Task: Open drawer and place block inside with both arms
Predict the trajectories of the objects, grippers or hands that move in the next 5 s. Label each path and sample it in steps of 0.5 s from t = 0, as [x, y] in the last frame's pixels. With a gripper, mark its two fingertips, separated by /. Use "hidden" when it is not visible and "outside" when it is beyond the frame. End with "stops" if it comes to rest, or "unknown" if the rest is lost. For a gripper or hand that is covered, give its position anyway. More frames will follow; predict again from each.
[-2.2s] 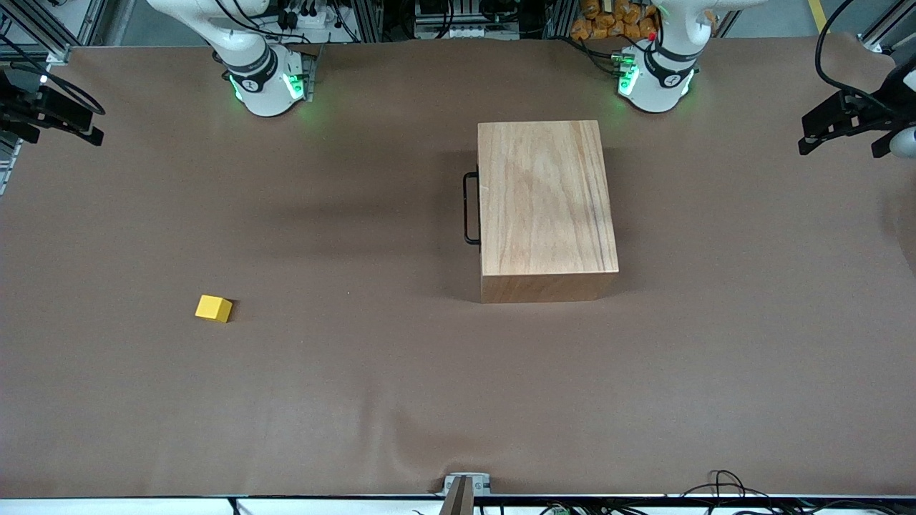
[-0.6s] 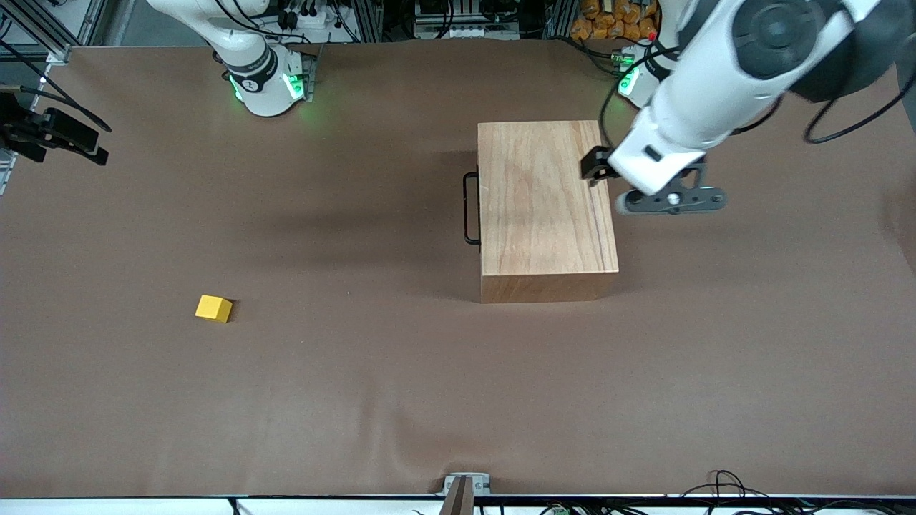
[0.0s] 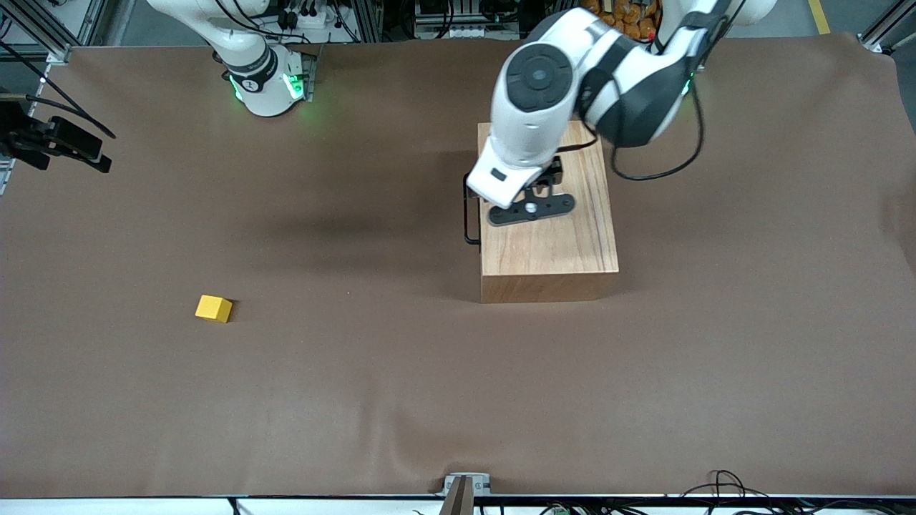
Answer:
wooden drawer with black handle: [535, 210] [535, 210] [535, 210] [535, 210] [535, 210] [535, 210] [531, 210] [521, 210] [512, 210] [501, 210] [490, 210]
robot's left gripper: [484, 197]/[533, 188] [444, 203]/[488, 191] [425, 198]/[465, 186] [428, 205]/[467, 194] [429, 209]/[468, 199] [431, 212]/[468, 202] [422, 216]/[460, 208] [412, 220]/[450, 213] [401, 215]/[440, 210] [388, 210]/[427, 207] [378, 207]/[418, 206]
robot's right gripper: [50, 165]/[107, 167] [59, 162]/[115, 164] [63, 158]/[119, 160] [66, 162]/[120, 165] [70, 169]/[124, 172] [77, 182]/[130, 184] [90, 197]/[142, 200] [113, 218]/[161, 221] [148, 254]/[191, 257] [165, 293]/[205, 297] [189, 297]/[224, 302]

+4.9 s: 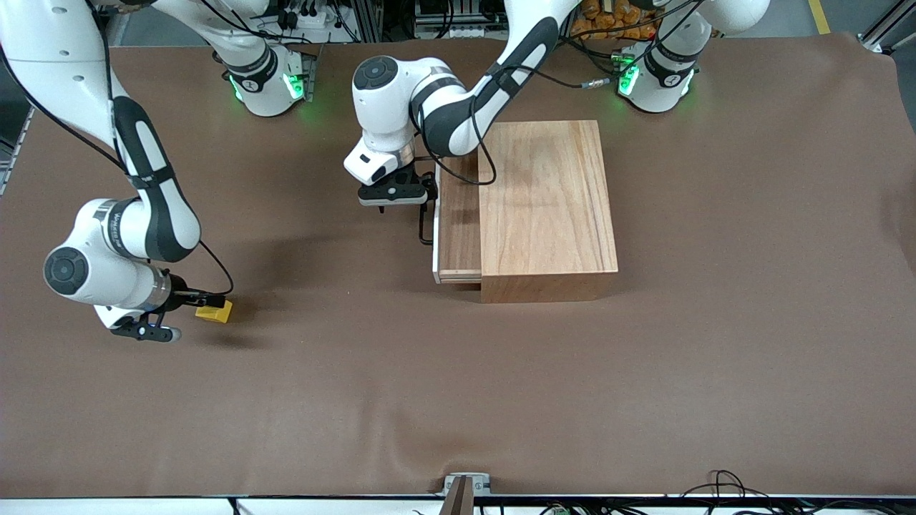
yellow block: [213, 309] [213, 309] [215, 309] [206, 295] [229, 258] [294, 227] [384, 214] [423, 211] [450, 215] stops
wooden drawer with black handle: [492, 210] [483, 210] [477, 210] stops
robot's left gripper: [382, 208]/[421, 207] [370, 205]/[410, 206] [359, 201]/[399, 203] [347, 193]/[390, 195] [378, 188]/[427, 186] [446, 180]/[501, 178] [535, 208]/[593, 207] [631, 226]/[689, 234] [714, 207]/[774, 217] [749, 143]/[811, 152] [777, 123]/[838, 130]
robot's right gripper: [184, 298]/[220, 303] [194, 304]/[228, 311] [205, 312]/[230, 317] [206, 300]/[226, 304] [190, 265]/[214, 266] [300, 229]/[328, 225] [370, 221]/[396, 217] [416, 219]/[441, 217] [436, 219]/[460, 220] [429, 218]/[465, 219] [414, 208]/[460, 209]

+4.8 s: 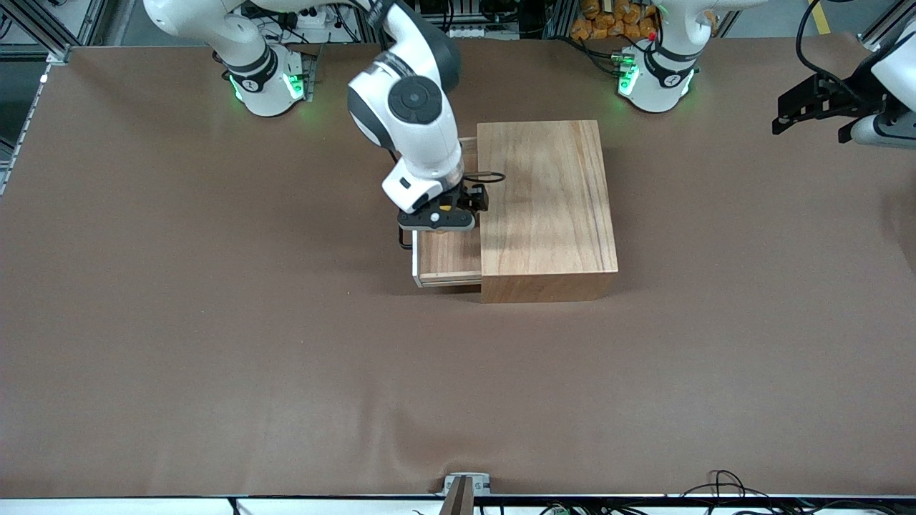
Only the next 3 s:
robot's left gripper: [775, 130]/[836, 137] [777, 125]/[840, 132] [792, 160]/[856, 164] [800, 161]/[865, 164] [800, 161]/[866, 163] stops
robot's right gripper: [431, 215]/[473, 215] [356, 211]/[404, 210] [263, 216]/[313, 217] [175, 203]/[224, 200] [89, 182]/[140, 180] [63, 153]/[119, 155] [69, 148]/[129, 148]

